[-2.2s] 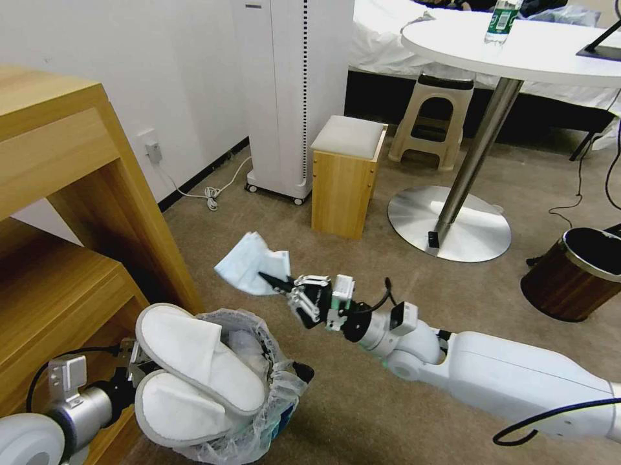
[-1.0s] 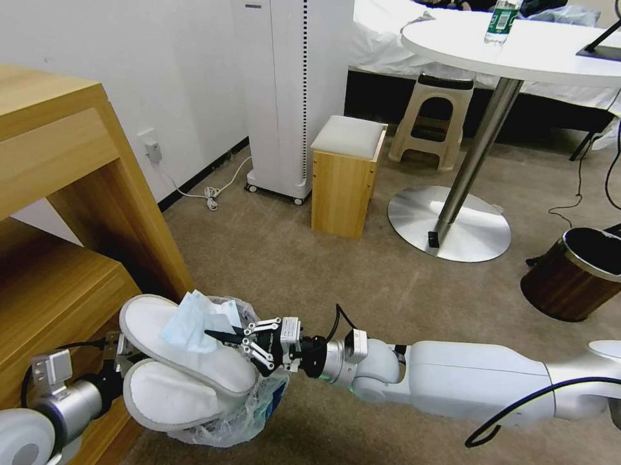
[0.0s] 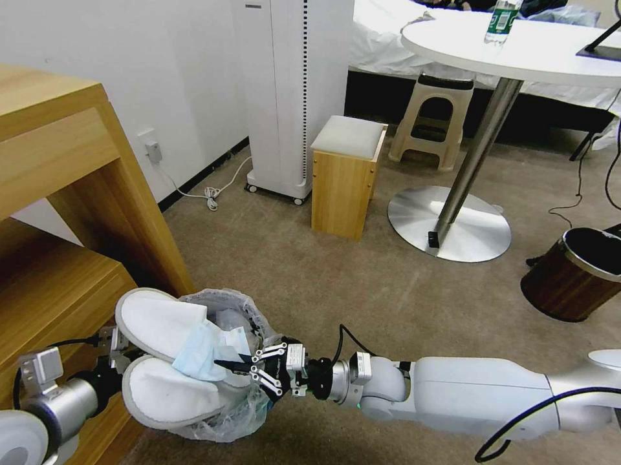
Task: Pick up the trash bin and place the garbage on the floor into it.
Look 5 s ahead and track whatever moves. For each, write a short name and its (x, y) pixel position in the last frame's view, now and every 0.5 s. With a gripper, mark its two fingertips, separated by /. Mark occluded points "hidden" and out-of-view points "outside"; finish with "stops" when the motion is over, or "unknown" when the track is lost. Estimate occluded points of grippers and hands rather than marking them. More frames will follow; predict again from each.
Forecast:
light blue face mask: (211, 352) (215, 349) (222, 342) (227, 337) (217, 339) (208, 342) (211, 329) (216, 302) (219, 290) (217, 298) (215, 310)
trash bin with plastic liner: (213, 365) (215, 361) (217, 362) (219, 366) (219, 363) (217, 360) (218, 359) (224, 362) (221, 357) (214, 347) (211, 344)
white slipper: (182, 336) (186, 334) (188, 334) (188, 338) (182, 336) (178, 334) (180, 333) (188, 335) (184, 330) (174, 321) (172, 320)
white slipper: (180, 391) (187, 390) (189, 390) (186, 393) (181, 391) (179, 387) (180, 387) (188, 390) (184, 384) (174, 376) (172, 373)
robot's left gripper: (176, 337)/(176, 337) (178, 337)/(179, 337) (179, 338)/(179, 338) (180, 342)/(180, 342) (179, 341)/(179, 341) (174, 337)/(174, 337) (175, 338)/(175, 338) (182, 337)/(182, 337) (181, 333)/(181, 333) (171, 325)/(171, 325) (167, 324)/(167, 324)
robot's right gripper: (219, 363)/(219, 364) (223, 352)/(220, 363) (229, 334)/(217, 377) (235, 322)/(219, 381) (218, 332)/(202, 397) (208, 334)/(192, 402) (210, 323)/(194, 390) (214, 288)/(192, 345) stops

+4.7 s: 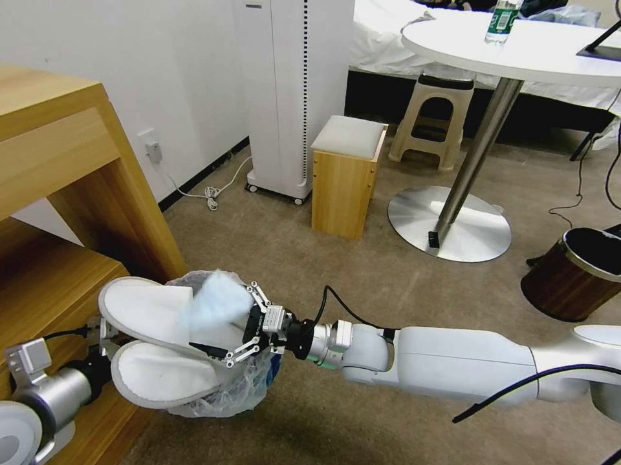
light blue face mask: (215, 303) (215, 315) (214, 326) (216, 338) (220, 352) (222, 366) (221, 379) (219, 384) (217, 385) stops
trash bin with plastic liner: (212, 344) (211, 345) (211, 346) (213, 348) (217, 355) (220, 372) (217, 387) (213, 393) (210, 396) (207, 399) (206, 402)
white slipper: (172, 319) (172, 320) (172, 322) (172, 324) (173, 330) (176, 345) (179, 359) (176, 364) (175, 368) (174, 371) (175, 375)
white slipper: (172, 373) (173, 373) (173, 374) (174, 376) (175, 383) (179, 399) (180, 412) (179, 418) stops
robot's left gripper: (168, 324)/(168, 324) (164, 325)/(165, 325) (169, 327)/(169, 327) (169, 332)/(169, 332) (170, 336)/(170, 336) (172, 352)/(172, 352) (172, 369)/(172, 369) (168, 377)/(168, 377) (165, 385)/(166, 385) (162, 386)/(162, 386) (165, 392)/(165, 392)
robot's right gripper: (216, 288)/(194, 346) (213, 286)/(191, 346) (207, 288)/(184, 348) (203, 273)/(177, 332) (233, 217)/(201, 267) (307, 183)/(273, 223) (356, 176)/(319, 213) (370, 166)/(331, 202) (379, 161)/(338, 196) (386, 160)/(344, 196) (390, 156)/(348, 192)

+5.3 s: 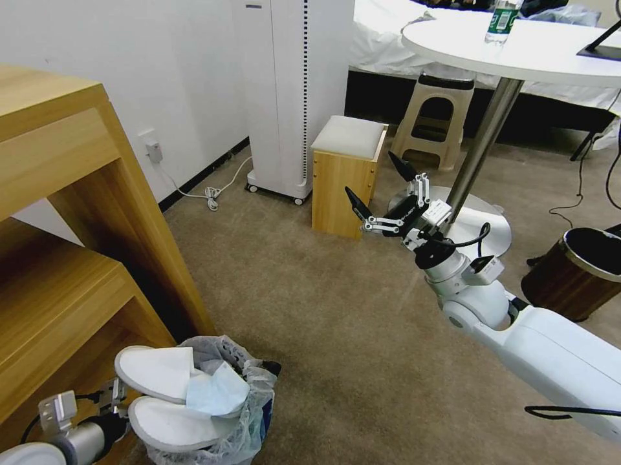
white slipper: (177, 379) (180, 375) (183, 372) (186, 369) (188, 367) (185, 370) stops
robot's left gripper: (166, 395)/(166, 395) (160, 397)/(172, 392) (146, 397)/(180, 385) (132, 382)/(173, 372) (121, 364)/(165, 359) (109, 335)/(157, 333) (112, 339)/(160, 338) (113, 328)/(163, 329) (112, 322)/(164, 322) (113, 319)/(165, 319) (111, 317)/(165, 317)
robot's right gripper: (390, 156)/(348, 191) (387, 155)/(345, 191) (385, 157)/(343, 193) (383, 160)/(342, 196) (384, 163)/(343, 198) (392, 162)/(350, 196) (399, 158)/(356, 193) (410, 164)/(367, 197) (447, 159)/(400, 185) (518, 150)/(465, 163) (539, 178)/(485, 183)

